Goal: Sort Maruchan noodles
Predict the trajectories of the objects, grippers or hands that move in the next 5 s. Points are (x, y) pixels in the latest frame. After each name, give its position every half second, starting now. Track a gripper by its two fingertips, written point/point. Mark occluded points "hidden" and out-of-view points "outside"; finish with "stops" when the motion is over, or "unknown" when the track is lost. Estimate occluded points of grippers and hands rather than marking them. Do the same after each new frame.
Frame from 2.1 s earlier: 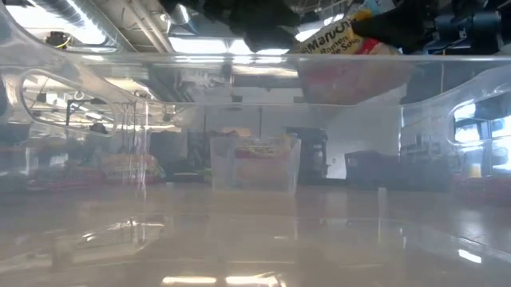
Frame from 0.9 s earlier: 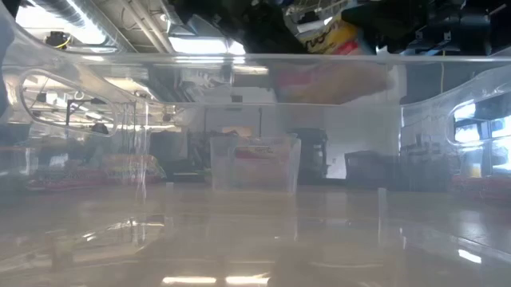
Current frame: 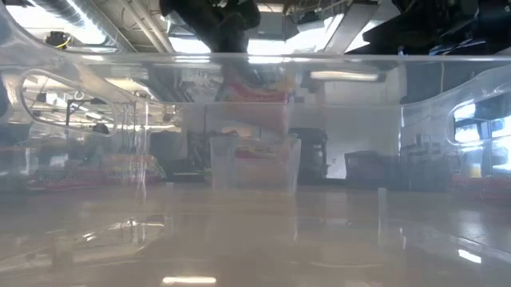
yellow Maruchan ramen packet: (257, 100) (262, 102) (265, 118) (269, 131) (275, 132) (281, 125) (282, 124) (282, 127) (280, 136) (279, 145) (279, 154)
small clear plastic bin: (255, 164) (255, 164) (262, 165) (271, 165) (288, 166) (300, 166) (304, 166) (297, 166) (289, 165) stops
yellow Maruchan ramen packet: (262, 162) (262, 162) (265, 162) (270, 163) (280, 163) (288, 163) (291, 163) (288, 163) stops
robot's left gripper: (262, 82)/(262, 82) (266, 87)/(266, 87) (270, 102)/(270, 102) (274, 115)/(274, 115) (274, 119)/(274, 118) (283, 99)/(284, 99) (282, 102)/(282, 102) (282, 102)/(282, 102) (283, 121)/(284, 121) (281, 137)/(282, 137) (279, 147)/(281, 147)
robot's right gripper: (361, 31)/(346, 51) (361, 33)/(346, 53) (362, 37)/(347, 56) (362, 36)/(347, 55) (362, 35)/(346, 55) (349, 66)/(341, 79) (340, 123)/(345, 121) (330, 150)/(335, 149) stops

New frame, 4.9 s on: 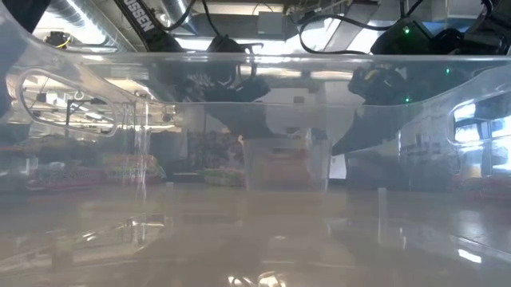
yellow Maruchan ramen packet: (131, 166) (131, 166) (131, 166) (131, 166) (131, 166) (131, 166) (132, 165) (133, 164) (134, 163) (138, 161) (142, 158)
robot's left gripper: (279, 146)/(280, 147) (275, 120)/(279, 119) (224, 64)/(226, 59) (174, 95)/(181, 95) (137, 146)/(146, 148) (151, 161)/(160, 159) (145, 153)/(152, 156) (140, 164)/(149, 170) (137, 169)/(143, 177) (142, 170)/(144, 174) (144, 171)/(144, 172)
robot's right gripper: (328, 148)/(333, 148) (328, 148)/(333, 148) (337, 143)/(342, 144) (343, 111)/(343, 123) stops

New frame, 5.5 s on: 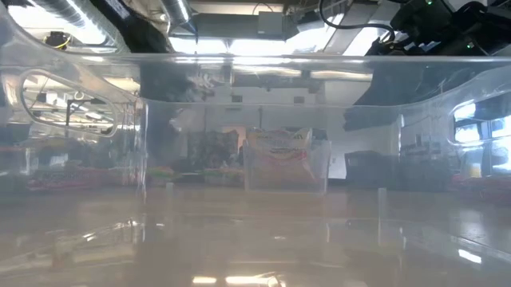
yellow Maruchan ramen packet: (145, 155) (183, 109) (220, 63) hidden hidden hidden hidden hidden (289, 26) (293, 80) (287, 114)
robot's left gripper: (157, 153)/(157, 153) (184, 105)/(184, 105) (209, 49)/(209, 49) outside outside outside outside outside (215, 54)/(214, 48) (218, 79)/(217, 74) (219, 77)/(218, 72)
robot's right gripper: (342, 113)/(343, 123) (345, 111)/(343, 123) (340, 95)/(336, 110) (331, 47)/(323, 71) outside/(300, 19) outside outside outside (304, 45)/(303, 49) (307, 84)/(307, 87) (305, 114)/(305, 116)

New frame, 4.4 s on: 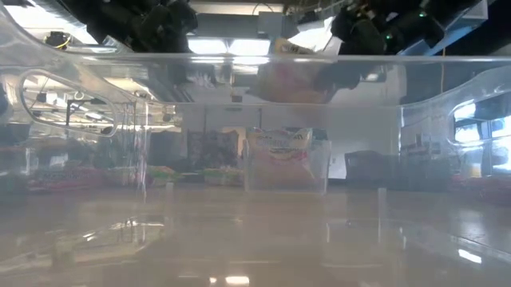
yellow Maruchan ramen packet: (294, 73) (288, 107) (286, 134) (288, 152) (290, 156) (294, 157) (296, 159) (296, 159) (293, 158) (290, 158) (289, 160)
robot's left gripper: (217, 80)/(215, 75) (219, 77)/(218, 72) (220, 76)/(219, 71) (220, 76)/(219, 71) (220, 76)/(219, 71) (220, 72)/(218, 67) (233, 87)/(232, 82) (241, 99)/(240, 95) (243, 97)/(242, 93) (258, 106)/(258, 101) (262, 130)/(266, 131)
robot's right gripper: (311, 82)/(310, 85) (304, 109)/(304, 111) (306, 129)/(306, 130) (305, 149)/(305, 150) (305, 145)/(308, 144) (355, 60)/(348, 72) (355, 83)/(349, 85) (314, 124)/(313, 121) (303, 121)/(308, 117) (300, 127)/(307, 123) (300, 128)/(307, 123)

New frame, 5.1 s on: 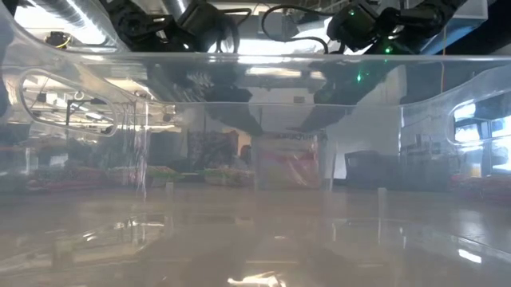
robot's left gripper: (257, 128)/(262, 130) (257, 122)/(261, 123) (253, 116)/(256, 118) (252, 109)/(256, 110) (262, 102)/(264, 101) (267, 94)/(269, 92) (267, 94)/(268, 91) (262, 97)/(263, 95) (257, 98)/(257, 95) (255, 99)/(253, 96) (249, 108)/(248, 105)
robot's right gripper: (300, 128)/(307, 124) (300, 119)/(306, 116) (281, 104)/(284, 104) (275, 127)/(281, 119) (306, 75)/(308, 75) (450, 34)/(430, 63) outside outside outside outside outside

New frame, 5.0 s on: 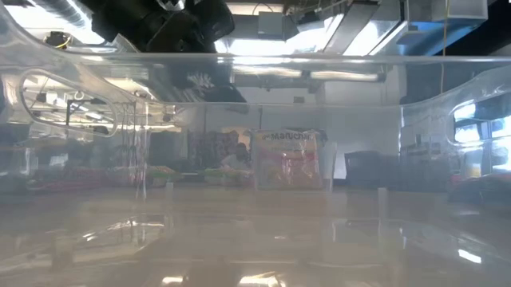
yellow Maruchan ramen packet: (484, 188) (484, 188) (484, 188) (483, 189) (481, 190) (479, 191) (404, 132) (329, 73) (293, 62) (291, 75) (292, 102)
robot's left gripper: (248, 109)/(247, 106) (249, 108)/(248, 104) (249, 108)/(248, 105) (249, 108)/(248, 105) (249, 108)/(248, 105) (249, 108)/(248, 105) (247, 108)/(246, 105) (221, 80)/(215, 75) (215, 77)/(210, 72) (216, 78)/(211, 73) (216, 80)/(212, 75)
robot's right gripper: outside outside outside outside outside outside (428, 21)/(428, 21) (331, 22)/(331, 22) (300, 46)/(300, 46) (297, 51)/(297, 51) (293, 87)/(293, 87)

